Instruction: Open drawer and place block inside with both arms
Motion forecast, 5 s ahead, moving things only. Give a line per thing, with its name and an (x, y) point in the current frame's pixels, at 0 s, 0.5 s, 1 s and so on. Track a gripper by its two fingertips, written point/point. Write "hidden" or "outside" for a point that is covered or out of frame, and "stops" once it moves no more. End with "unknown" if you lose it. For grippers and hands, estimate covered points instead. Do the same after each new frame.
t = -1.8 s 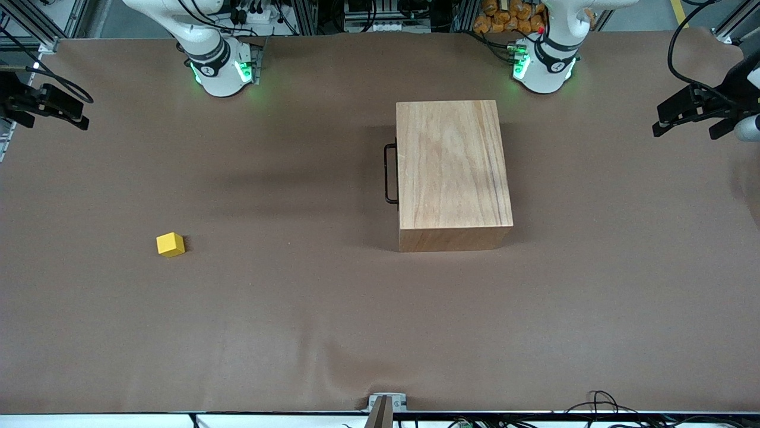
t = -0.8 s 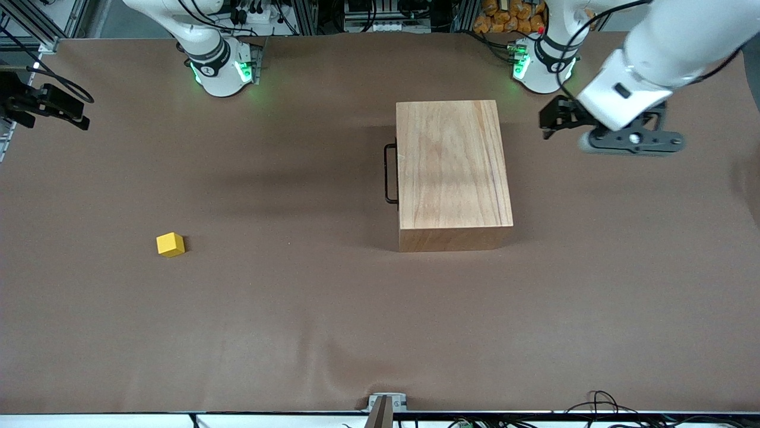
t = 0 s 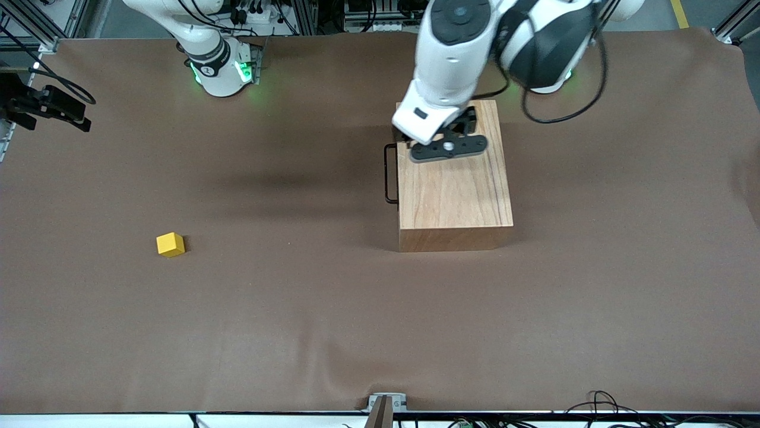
wooden drawer with black handle: (445, 175) (445, 175) (445, 175) (445, 175) (445, 175) (445, 175) (445, 175) (445, 175) (443, 175) (435, 175) (427, 175)
robot's left gripper: (409, 144)/(451, 138) (363, 154)/(401, 145) (354, 176)/(388, 166) (354, 181)/(387, 171) (352, 178)/(385, 172) (355, 178)/(387, 174) (360, 178)/(391, 174) (355, 181)/(386, 178) (352, 184)/(383, 181) (342, 184)/(374, 183) (332, 183)/(365, 183)
robot's right gripper: (37, 126)/(88, 127) (41, 127)/(92, 127) (43, 129)/(93, 129) (43, 128)/(93, 129) (44, 129)/(94, 129) (45, 129)/(95, 130) (50, 134)/(99, 135) (49, 143)/(96, 146) (64, 173)/(109, 176) (74, 188)/(116, 190) (72, 202)/(114, 201)

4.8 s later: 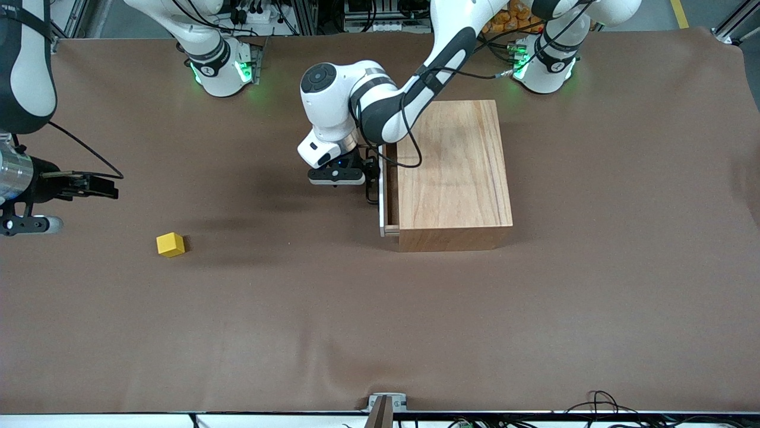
yellow block: (171, 245) (171, 245) (171, 245) (171, 245) (170, 246) (161, 256) (152, 267) (125, 292) (134, 301) (180, 279) (237, 241)
wooden drawer with black handle: (429, 175) (422, 175) (415, 175) (409, 175) (403, 175) (397, 175) (391, 175) stops
robot's left gripper: (336, 184)/(368, 184) (326, 182)/(359, 184) (319, 181)/(352, 184) (314, 182)/(347, 185) (309, 182)/(342, 185) (301, 180)/(334, 185) (288, 174)/(322, 180) (284, 165)/(321, 170) (318, 177)/(360, 179) (368, 195)/(411, 200) (449, 205)/(494, 212)
robot's right gripper: (73, 196)/(115, 194) (87, 217)/(125, 216) (124, 244)/(160, 239) (129, 256)/(162, 244) (154, 249)/(183, 239) (160, 246)/(185, 238) (146, 266)/(164, 257) (116, 301)/(134, 284) (124, 311)/(143, 292) (171, 284)/(192, 269) (236, 243)/(259, 239)

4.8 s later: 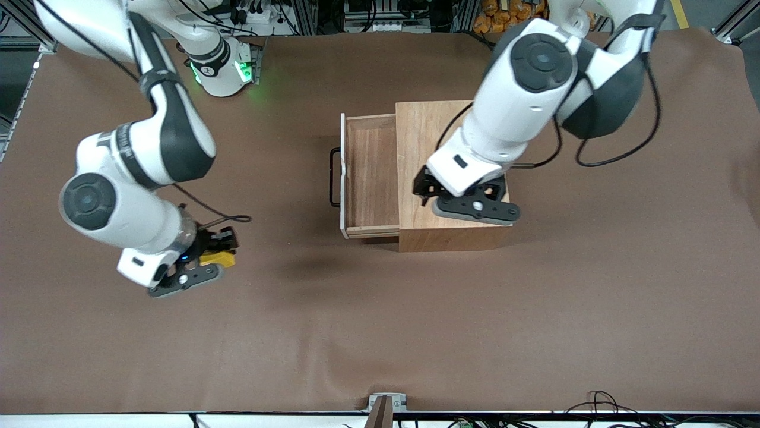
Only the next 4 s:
yellow block: (217, 256) (282, 209) (336, 179) (361, 172) (370, 171) stops
robot's left gripper: (424, 202)/(469, 209) (522, 214)/(569, 221) (577, 178)/(625, 186) (612, 139)/(663, 141) (629, 136)/(680, 136) (666, 156)/(717, 156) stops
robot's right gripper: (211, 257)/(234, 250) (276, 204)/(300, 204) (328, 175)/(350, 176) (356, 171)/(376, 171) (364, 171)/(383, 170) (345, 167)/(379, 166) (312, 171)/(350, 173) (207, 190)/(248, 190) (88, 167)/(131, 164)

